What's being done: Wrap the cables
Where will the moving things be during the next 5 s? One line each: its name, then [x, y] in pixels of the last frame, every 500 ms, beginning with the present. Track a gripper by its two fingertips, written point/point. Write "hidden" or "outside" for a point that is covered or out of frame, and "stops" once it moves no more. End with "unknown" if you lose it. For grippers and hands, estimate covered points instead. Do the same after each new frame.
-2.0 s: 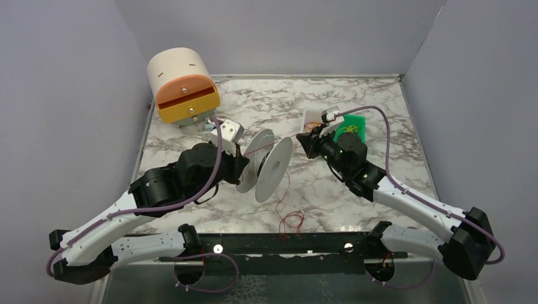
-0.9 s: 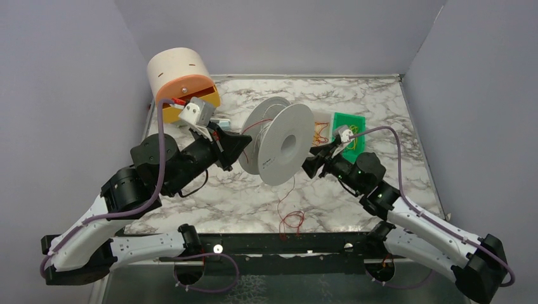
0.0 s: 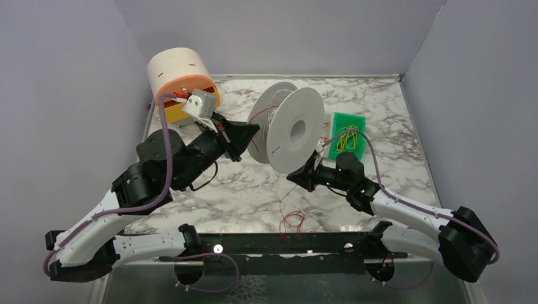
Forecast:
white spool: [285, 128] [283, 119] [283, 121] [284, 140] [276, 163] [275, 170] [274, 184] [277, 179] [276, 156] [276, 122] [280, 117]
thin red cable: [284, 176] [288, 176] [292, 176] [296, 174] [297, 171] [297, 169] [296, 170] [290, 170] [290, 167] [294, 158] [291, 168]
robot's left gripper: [257, 124]/[257, 124] [262, 118]/[262, 118] [272, 119]/[272, 119] [274, 135]/[274, 135] [269, 155]/[269, 155] [265, 165]/[265, 165] [259, 173]/[259, 173] [255, 167]/[255, 167] [247, 146]/[247, 146] [250, 119]/[250, 119] [261, 113]/[261, 113]
robot's right gripper: [287, 177]/[287, 177] [298, 187]/[298, 187] [297, 180]/[297, 180] [298, 150]/[298, 150] [302, 135]/[302, 135] [307, 136]/[308, 135] [300, 148]/[304, 145] [293, 151]/[298, 147] [296, 160]/[296, 160] [301, 175]/[301, 175] [290, 187]/[290, 187]

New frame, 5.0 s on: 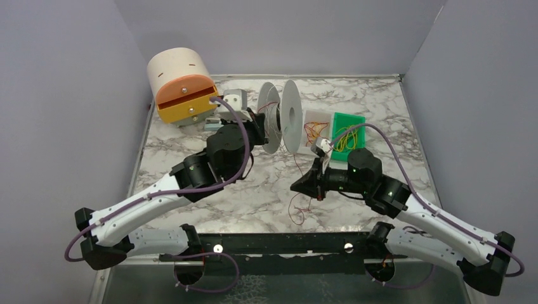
white spool: [280, 117] [278, 145] [269, 170] [274, 178] [274, 187] [271, 195] [267, 198] [263, 201] [262, 202] [262, 185] [276, 163]
thin red cable: [291, 168] [289, 176] [289, 179] [292, 178] [292, 180] [288, 178] [289, 177] [287, 178] [284, 179] [281, 175] [284, 169]
robot's left gripper: [261, 112]/[261, 112] [266, 123]/[266, 123] [263, 142]/[263, 142] [270, 152]/[270, 152] [271, 162]/[271, 162] [267, 173]/[267, 173] [262, 177]/[262, 177] [257, 182]/[257, 182] [257, 181]/[257, 181] [251, 165]/[251, 165] [258, 141]/[258, 141]
robot's right gripper: [291, 187]/[291, 187] [281, 168]/[281, 168] [283, 164]/[283, 164] [289, 157]/[289, 157] [294, 153]/[294, 153] [303, 145]/[304, 145] [303, 153]/[304, 153] [303, 158]/[306, 157] [305, 164]/[305, 164] [301, 170]/[301, 170] [295, 179]/[296, 177]

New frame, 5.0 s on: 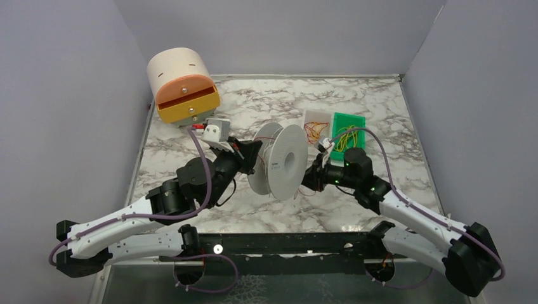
white spool: [277, 161] [286, 149] [284, 139] [278, 143] [282, 142] [281, 142] [279, 139] [263, 128] [255, 124] [232, 125] [205, 129]
thin red cable: [284, 169] [287, 159] [282, 155] [276, 149] [277, 151] [278, 148] [279, 146] [272, 138] [270, 137] [256, 138] [238, 141]
robot's left gripper: [259, 140]/[259, 140] [266, 131]/[266, 131] [260, 120]/[260, 120] [255, 122]/[255, 122] [258, 120]/[258, 120] [259, 120]/[259, 120] [255, 118]/[255, 118] [233, 106]/[233, 106] [226, 104]/[226, 104] [204, 98]/[204, 98] [152, 105]/[152, 105]
robot's right gripper: [295, 179]/[296, 178] [299, 192]/[300, 189] [310, 178]/[317, 171] [305, 174]/[315, 163] [296, 170]/[303, 161] [294, 167]/[295, 166] [303, 161]/[303, 161] [317, 172]/[317, 172] [319, 181]/[319, 181] stops

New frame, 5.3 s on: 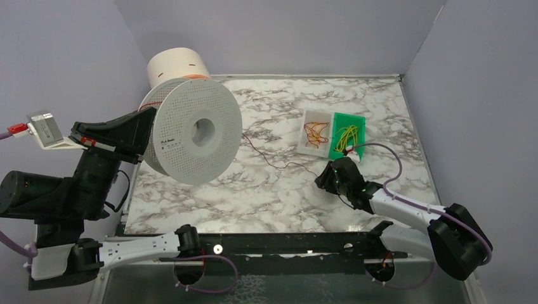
white spool: [190, 131] [224, 134] [238, 136] [261, 137] [279, 136] [283, 130] [285, 129] [282, 137] [282, 149] [285, 164] [286, 175]
thin red cable: [229, 142] [225, 156] [248, 173] [257, 163] [272, 164] [285, 156] [286, 168] [293, 176] [296, 182] [298, 189] [295, 200]
robot's left gripper: [154, 106]/[154, 106] [195, 105]/[195, 105] [212, 106]/[212, 106] [239, 107]/[239, 107] [260, 106]/[260, 106] [260, 101]/[260, 101] [266, 106]/[266, 106] [270, 120]/[270, 120] [266, 134]/[266, 134] [274, 144]/[274, 144] [277, 156]/[277, 156]
robot's right gripper: [316, 179]/[324, 182] [310, 166]/[324, 162] [297, 170]/[303, 156] [290, 173]/[289, 156] [284, 176]/[281, 162] [287, 186]/[287, 185] [286, 189]/[286, 189] [283, 185]/[283, 185] [289, 184]/[289, 184] [289, 191]/[289, 191] [294, 183]/[294, 183]

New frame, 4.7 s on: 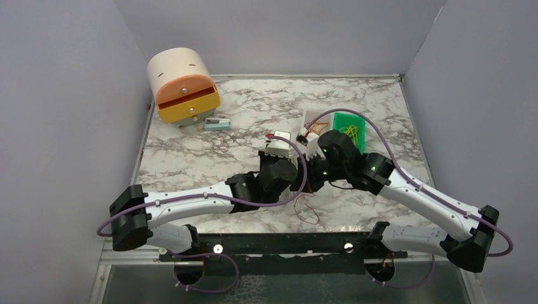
white spool: [288, 170] [286, 178] [281, 182] [277, 188] [277, 191] [277, 192] [275, 194] [269, 195] [264, 182] [268, 169] [278, 155]
thin red cable: [298, 191] [293, 206] [293, 195] [293, 186] [293, 188] [292, 193] [290, 197] [283, 195] [269, 179] [277, 175] [284, 166]
robot's left gripper: [277, 149]/[277, 149] [276, 156]/[276, 156] [277, 162]/[277, 162] [274, 168]/[274, 168] [276, 171]/[276, 171] [277, 174]/[277, 174] [274, 176]/[274, 176] [261, 175]/[261, 175] [247, 165]/[247, 165] [251, 151]/[251, 151] [258, 135]/[258, 135]
robot's right gripper: [290, 189]/[290, 189] [298, 176]/[298, 176] [296, 163]/[296, 163] [296, 154]/[296, 154] [295, 152]/[295, 152] [299, 163]/[299, 163] [299, 167]/[299, 167] [292, 170]/[293, 170] [296, 174]/[297, 174] [286, 188]/[286, 188] [288, 195]/[288, 195]

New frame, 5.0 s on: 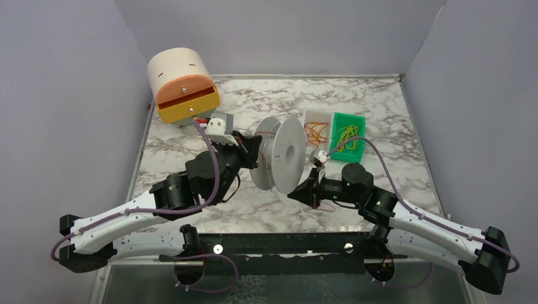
white spool: [278, 155] [282, 150] [281, 147] [282, 151] [281, 156] [277, 164] [275, 176] [277, 189] [276, 197] [275, 199] [270, 202]
thin red cable: [284, 166] [282, 163] [283, 164] [286, 168] [288, 174] [283, 171] [279, 175] [276, 183] [275, 192] [272, 194] [267, 197]
robot's left gripper: [258, 134]/[258, 134] [268, 127]/[268, 127] [267, 125]/[267, 125] [268, 129]/[268, 129] [269, 133]/[269, 133] [266, 143]/[266, 143] [265, 155]/[265, 155] [274, 167]/[274, 167] [274, 174]/[274, 174] [274, 176]/[274, 176] [267, 180]/[267, 180]
robot's right gripper: [288, 195]/[288, 195] [287, 201]/[288, 199] [288, 201]/[289, 199] [288, 199]/[289, 197] [288, 194]/[288, 192] [286, 181]/[286, 179] [285, 164]/[285, 164] [294, 157]/[294, 157] [300, 167]/[300, 167] [301, 170]/[302, 170] [303, 171]/[303, 171]

